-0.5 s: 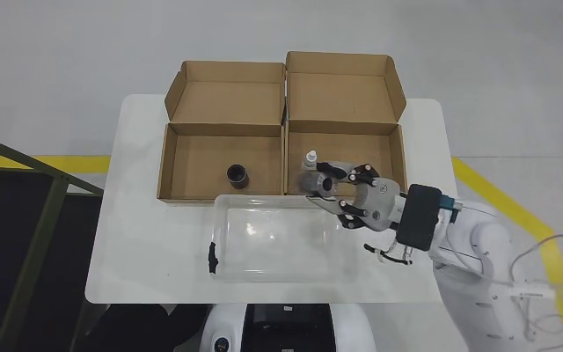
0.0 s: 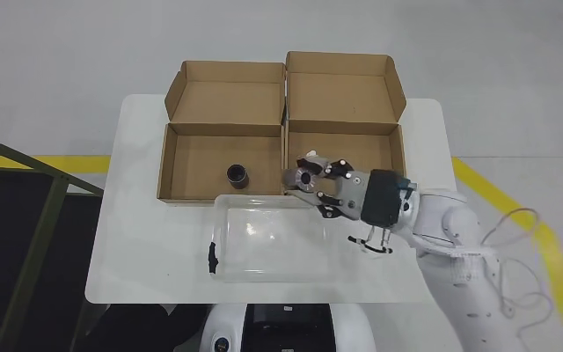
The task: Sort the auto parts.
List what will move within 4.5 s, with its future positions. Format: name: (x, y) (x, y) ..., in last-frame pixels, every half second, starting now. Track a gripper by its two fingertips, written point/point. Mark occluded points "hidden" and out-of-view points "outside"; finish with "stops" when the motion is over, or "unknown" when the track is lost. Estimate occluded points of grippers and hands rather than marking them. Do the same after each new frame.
silver metal cylindrical part: (298, 179) (282, 174) (265, 169) (262, 170) (262, 173) stops
robot's right gripper: (289, 188)/(297, 163) (263, 181)/(270, 161) (250, 179)/(257, 162) (249, 175)/(256, 160) (251, 176)/(258, 163) (249, 179)/(259, 158) (243, 172)/(254, 147) (255, 180)/(275, 132) (313, 177)/(353, 123) (361, 183)/(407, 138)

